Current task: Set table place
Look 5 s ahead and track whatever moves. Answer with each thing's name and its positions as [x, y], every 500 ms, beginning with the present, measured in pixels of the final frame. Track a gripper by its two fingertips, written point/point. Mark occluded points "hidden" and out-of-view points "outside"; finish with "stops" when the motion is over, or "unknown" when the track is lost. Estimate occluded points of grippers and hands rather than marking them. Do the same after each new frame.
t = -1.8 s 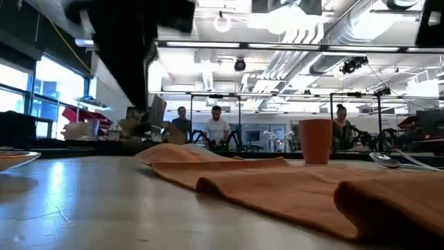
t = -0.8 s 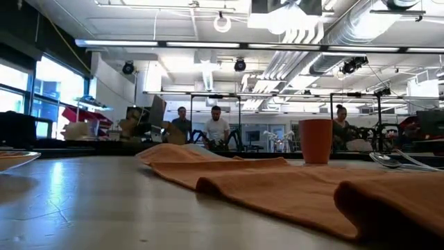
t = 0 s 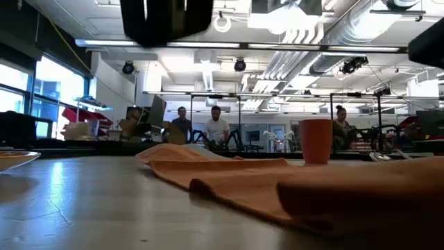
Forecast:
orange cloth napkin: [316, 189] [323, 186] [339, 170] [331, 168] [324, 166] [321, 172] [313, 169] [298, 158] [283, 147] [262, 147] [249, 153]
left gripper: [147, 47]/[163, 42] [251, 93]/[253, 82] [420, 93]/[375, 96] [385, 136]/[323, 151] [349, 161]/[323, 157] [330, 170]/[321, 165] [312, 156]/[304, 151] [264, 125]/[258, 120] [215, 94]/[211, 89] [190, 86]/[187, 82] [182, 92]/[180, 88]
right gripper: outside outside outside outside outside outside outside outside [309, 90]/[313, 86] [289, 102]/[293, 98] [279, 120]/[283, 116]

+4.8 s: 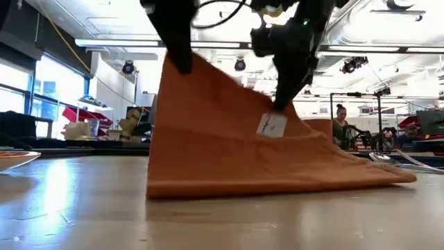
orange cloth napkin: [246, 147] [253, 161] [253, 165] [253, 169] [254, 171] [255, 173] [257, 165] [260, 150] [264, 149] [268, 148] [262, 139]
left gripper: [186, 74]/[183, 70] [177, 119]/[176, 115] [178, 126]/[177, 122] [178, 133]/[177, 129] [173, 151]/[174, 146] [167, 168]/[171, 163] [168, 148]/[172, 143] [172, 102]/[176, 98] [193, 136]/[182, 134] [211, 163]/[192, 163] [211, 149]/[205, 146]
right gripper: [277, 110]/[281, 106] [282, 134]/[286, 130] [280, 134]/[283, 131] [277, 134]/[280, 131] [297, 145]/[292, 142] [318, 156]/[304, 153] [312, 140]/[302, 136] [288, 105]/[290, 102] [289, 101]/[291, 98] [291, 98]/[293, 95] [293, 95]/[296, 92]

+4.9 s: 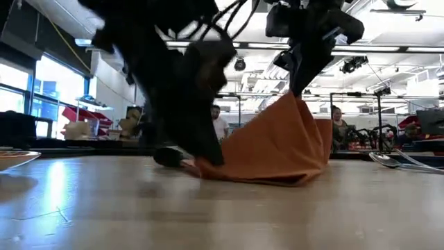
orange cloth napkin: [271, 147] [226, 108] [260, 163] [267, 175] [194, 179] [67, 175] [66, 167] [66, 159] stops
gray woven placemat: [212, 158] [212, 158] [212, 158] [212, 158] [212, 158] [212, 158] [204, 158] [196, 158] stops
left gripper: [219, 165]/[210, 162] [180, 85]/[183, 81] [145, 126]/[154, 121] [223, 153]/[223, 149] [223, 166]/[221, 163] [103, 160]/[110, 157] [96, 154]/[107, 152] [91, 148]/[106, 147] [87, 148]/[105, 147] [94, 149]/[99, 146] [99, 153]/[106, 151]
right gripper: [296, 97]/[298, 94] [285, 87]/[287, 83] [375, 148]/[360, 146] outside outside outside outside [328, 46]/[332, 25] [308, 44]/[312, 21] [285, 34]/[286, 15] [286, 36]/[287, 17]

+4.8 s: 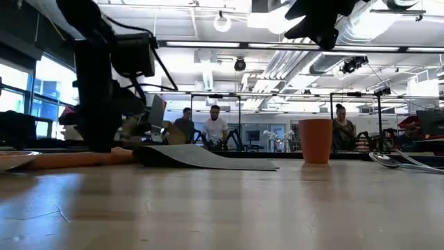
metal fork with orange handle: [429, 164] [429, 164] [429, 164] [429, 164] [425, 156] [373, 119] [292, 65] [241, 33] [230, 35] [97, 85] [84, 135]
left gripper: [99, 153]/[105, 151] [99, 152]/[108, 151] [126, 126]/[130, 122] [138, 108]/[141, 105] [143, 101]/[146, 98] [171, 85]/[176, 77] [217, 60]/[225, 44] [244, 42]/[253, 29] [231, 44]/[237, 38] [111, 97]/[118, 94] [81, 143]/[88, 140]
right gripper: [284, 35]/[285, 17] [289, 36]/[290, 16] [400, 107]/[394, 100] [431, 147]/[426, 139] [442, 158]/[438, 153] [389, 116]/[386, 112] [301, 54]/[298, 47] [248, 18]/[245, 13] [247, 19]/[243, 11] [268, 28]/[274, 24] [269, 28]/[274, 24]

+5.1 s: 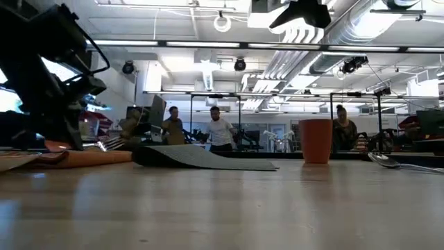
gray woven placemat: [194, 158] [194, 158] [194, 158] [194, 158] [194, 158] [193, 158] [196, 151] [176, 108] [166, 116] [214, 136] [261, 160]
orange cup: [316, 141] [316, 141] [316, 141] [316, 141] [316, 141] [316, 141] [316, 141] [316, 141] [316, 141] [331, 141] [355, 140]
left gripper: [75, 152]/[82, 149] [62, 153]/[81, 151] [74, 144]/[85, 129] [166, 62]/[176, 57] [254, 141]/[262, 134] [262, 172]/[253, 167] [226, 129]/[231, 126] [161, 28]/[165, 24] [154, 35]/[158, 32] [152, 39]/[157, 35] [151, 42]/[157, 37]
right gripper: [269, 28]/[274, 24] [269, 28]/[274, 24] [282, 9]/[286, 6] [305, 22]/[309, 18] outside outside outside [291, 54]/[278, 40] [236, 141]/[233, 136] [310, 172]/[310, 168] [392, 161]/[389, 157]

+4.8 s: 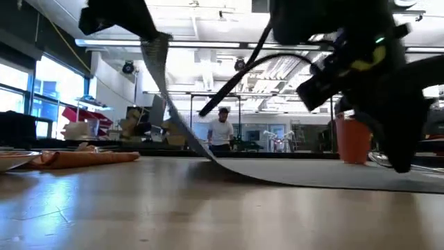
gray woven placemat: [274, 154] [242, 168] [222, 176] [222, 179] [223, 181] [225, 183] [225, 183] [225, 183] [226, 183] [229, 184] [230, 185]
orange and white striped plate: [14, 160] [14, 160] [14, 160] [14, 160] [14, 160] [14, 160] [14, 159] [14, 157] [38, 149] [97, 132] [228, 135]
right gripper: [402, 173]/[399, 169] [376, 144]/[373, 140] [324, 127]/[322, 123] [294, 155]/[291, 152] [289, 172]/[285, 169] [217, 144]/[208, 133] [96, 129]/[86, 108] [37, 151]/[40, 131] [41, 144]/[49, 128] [141, 94]/[141, 86] [245, 91]/[249, 87]

